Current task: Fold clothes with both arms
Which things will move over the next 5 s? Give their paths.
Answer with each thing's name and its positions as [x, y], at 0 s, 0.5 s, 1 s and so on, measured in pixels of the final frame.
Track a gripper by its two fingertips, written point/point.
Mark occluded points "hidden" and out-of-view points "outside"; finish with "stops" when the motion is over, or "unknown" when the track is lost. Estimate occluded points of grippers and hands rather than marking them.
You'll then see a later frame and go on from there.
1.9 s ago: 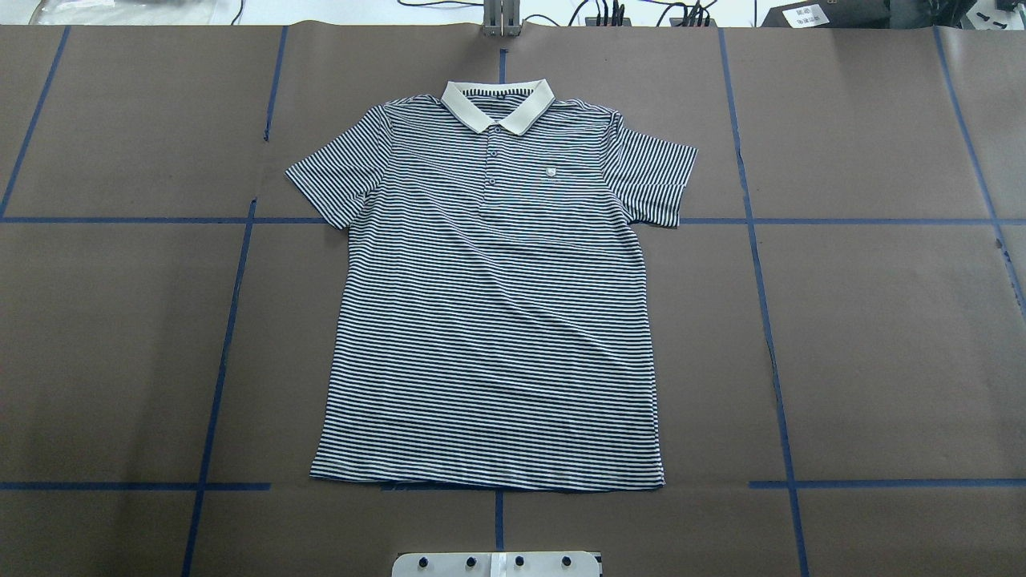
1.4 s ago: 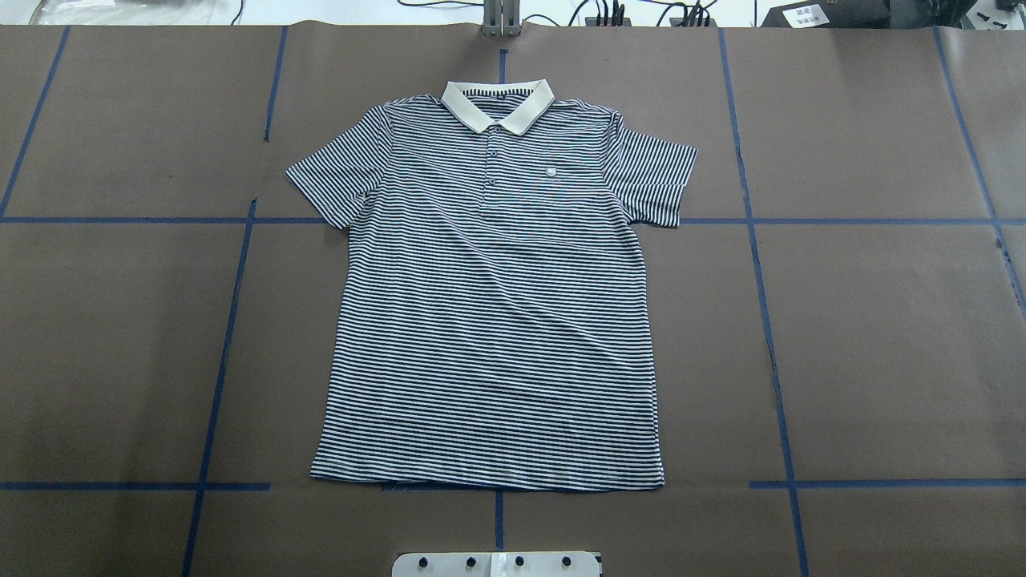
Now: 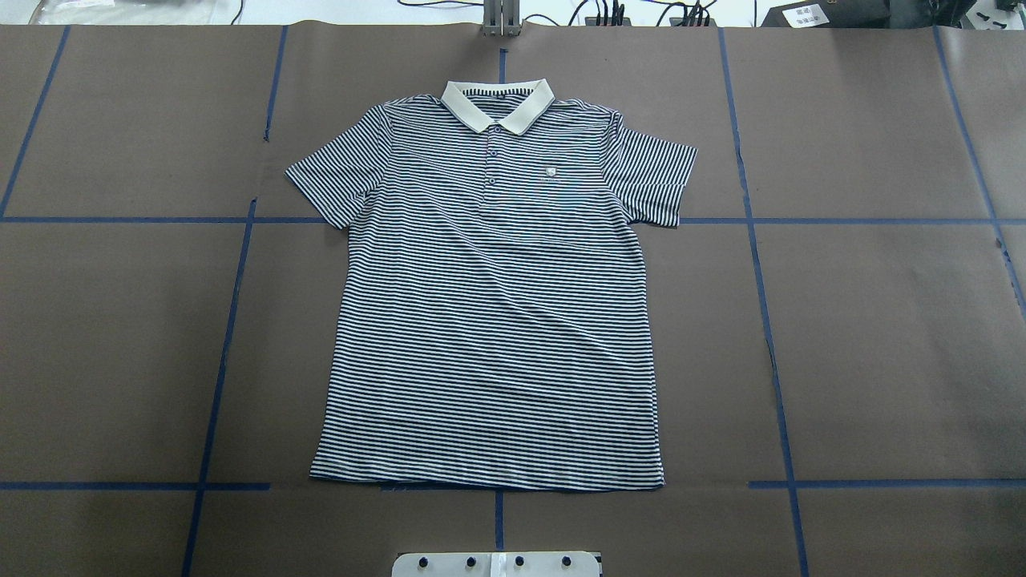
robot's left gripper: outside outside outside/[11, 97] stops
robot's right gripper: outside [896, 124]/[950, 117] [713, 113]/[762, 115] [673, 136]/[706, 136] [678, 147]/[705, 147] [680, 150]/[706, 150] [684, 151]/[700, 151] [684, 152]/[699, 152] [685, 154]/[697, 154] [691, 150]/[691, 150] [706, 143]/[706, 143]

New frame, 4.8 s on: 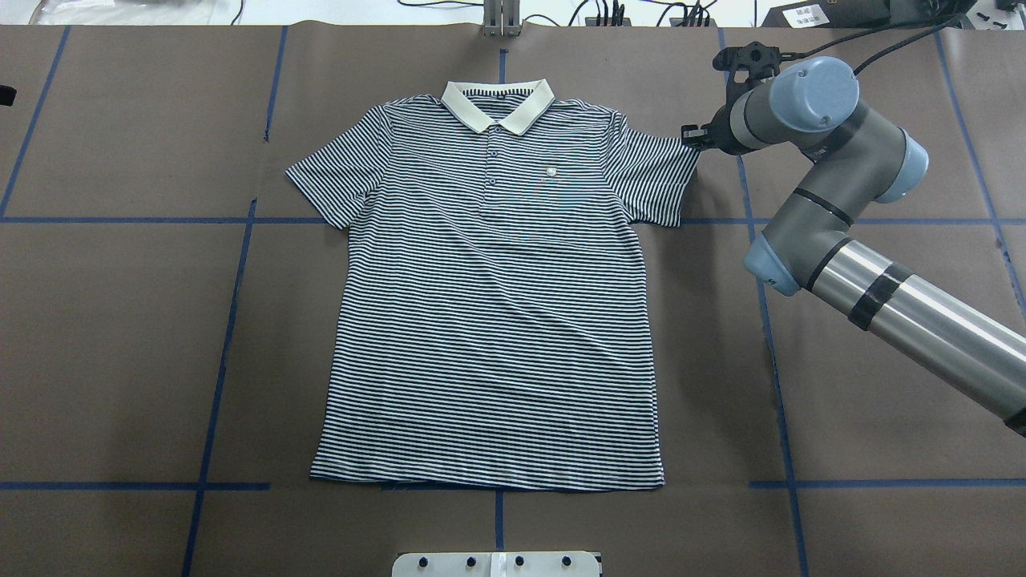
robot's left gripper: outside/[14, 97] outside/[14, 98] outside/[14, 99] outside/[14, 99] outside/[14, 100] outside/[14, 100] outside/[41, 103] [90, 77]/[138, 98] [197, 123]/[248, 131] [264, 161]/[300, 157] [279, 170]/[311, 168]
robot's right gripper: [699, 145]/[699, 145] [711, 144]/[711, 144] [689, 156]/[689, 156] [608, 147]/[608, 147] [544, 145]/[544, 145] [537, 144]/[539, 145] [517, 113]/[565, 116] [621, 79]/[682, 72] [746, 85]/[804, 70] [759, 89]/[817, 73] [765, 94]/[823, 79]

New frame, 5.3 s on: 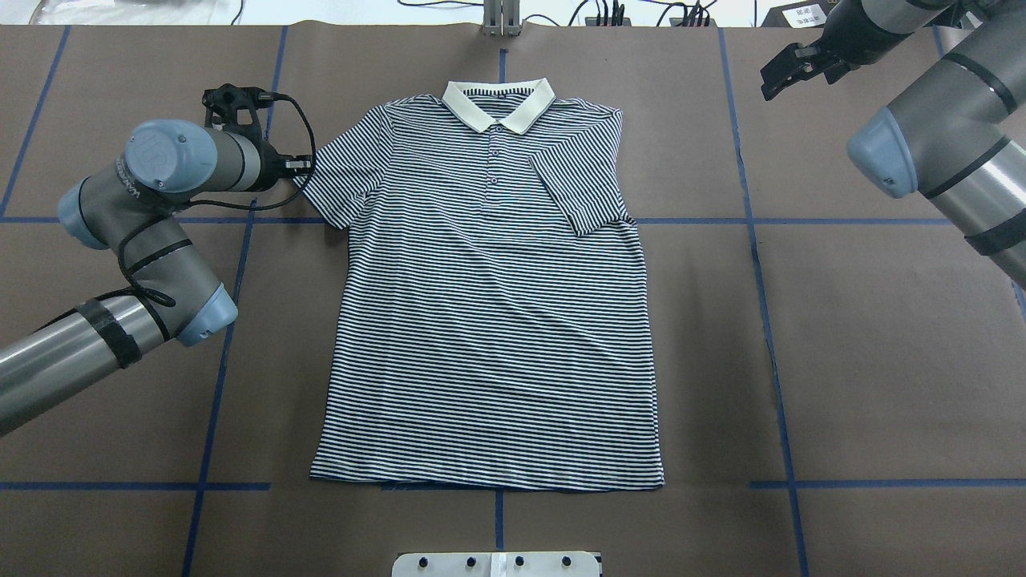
robot's left gripper: [283, 171]/[311, 170] [300, 171]/[301, 171] [325, 155]/[326, 155] [389, 139]/[390, 139] [443, 148]/[444, 148] [446, 151]/[484, 147] [413, 183]/[474, 181] [389, 295]/[450, 297] [324, 405]/[386, 405] [308, 436]/[354, 436] [312, 444]/[347, 445]
robot's right gripper: [766, 95]/[824, 79] [766, 95]/[824, 80] [766, 95]/[824, 79] [766, 95]/[824, 80] [764, 94]/[822, 79] [747, 100]/[806, 89] [653, 204]/[715, 203] [598, 363]/[662, 369] [616, 408]/[682, 412] stops

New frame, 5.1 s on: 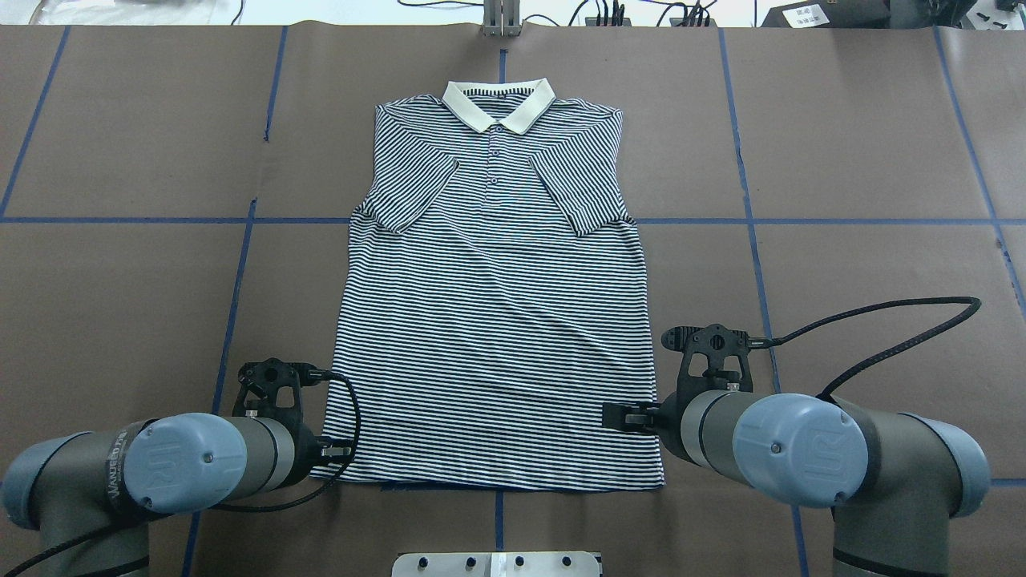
robot's left gripper: [313, 445]/[347, 446] [314, 451]/[348, 452] [315, 453]/[347, 454] [310, 454]/[342, 455] [306, 458]/[339, 459] [309, 465]/[340, 467] [320, 469]/[334, 470] [328, 468]/[329, 468] [334, 469]/[336, 469] [340, 469]/[341, 469] [343, 469]/[344, 469]
robot's right gripper: [616, 412]/[681, 415] [616, 412]/[681, 415] [616, 412]/[681, 415] [616, 411]/[681, 415] [617, 411]/[682, 415] [618, 410]/[683, 413] [618, 410]/[683, 414] [617, 412]/[682, 416] [611, 451]/[675, 460] [621, 462]/[671, 470] [629, 461]/[666, 468]

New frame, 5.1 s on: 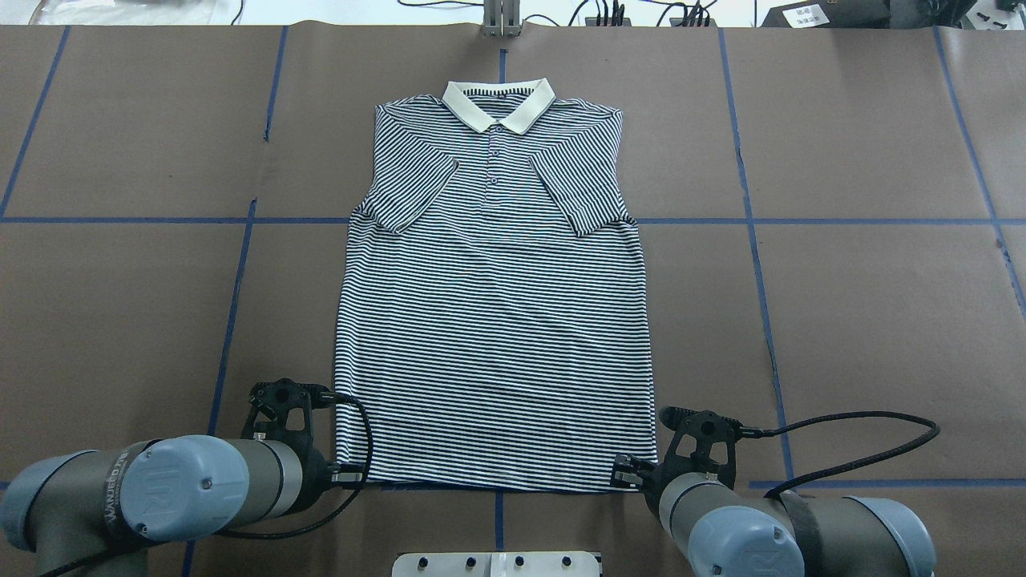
striped polo shirt: [494, 297] [494, 297] [494, 297] [499, 324] [508, 358] [510, 311] [508, 262] [507, 257] stops
robot's left gripper: [343, 469]/[344, 469] [343, 469]/[344, 470] [343, 469]/[344, 469] [337, 480]/[338, 480] [295, 493]/[297, 493] [313, 368]/[315, 368] [327, 228]/[328, 228] [348, 172]/[349, 172] [353, 161]/[354, 161] stops
robot's right gripper: [629, 461]/[666, 468] [631, 462]/[664, 469] [646, 464]/[648, 465] [667, 471]/[668, 471] [732, 493]/[734, 493] [696, 385]/[697, 385] [677, 228]/[678, 229] [638, 170]/[639, 170] [633, 162]/[634, 162] [638, 168]/[639, 168] [630, 167]/[651, 171]

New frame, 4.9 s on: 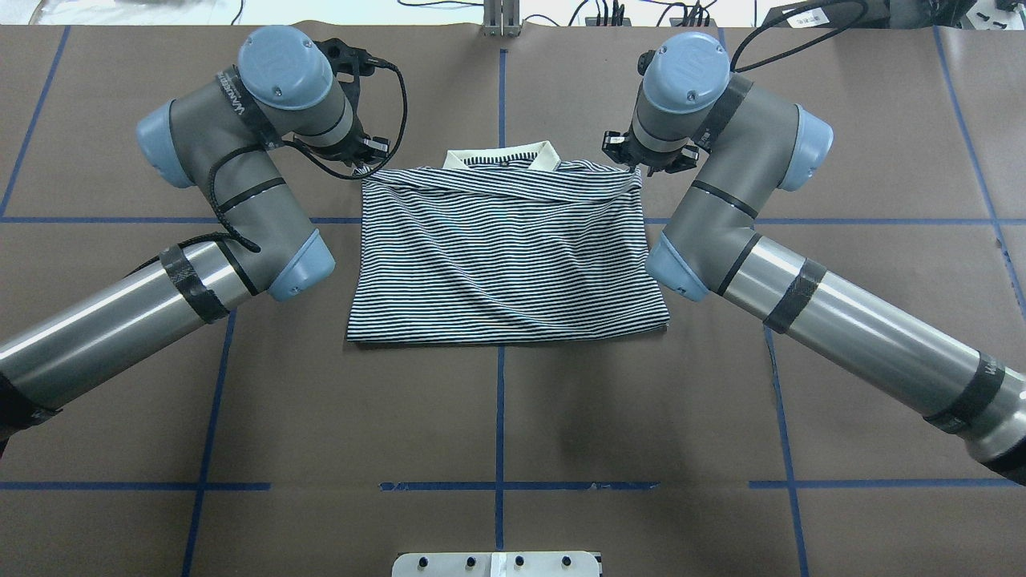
striped polo shirt: [505, 252] [505, 252] [505, 252] [505, 252] [505, 252] [505, 252] [504, 252] [495, 251] [451, 243] [413, 223] [390, 200]
robot's left gripper: [354, 161]/[360, 162] [325, 158]/[369, 169] [285, 205]/[342, 217] [325, 290]/[358, 290] [346, 313]/[369, 311] [351, 327]/[374, 326] [359, 336]/[370, 336] [342, 316]/[343, 316] [276, 224]/[277, 225] [268, 126]/[269, 126] [250, 100]/[261, 103]
robot's right gripper: [635, 169]/[645, 171] [629, 148]/[681, 150] [653, 151]/[710, 148] stops

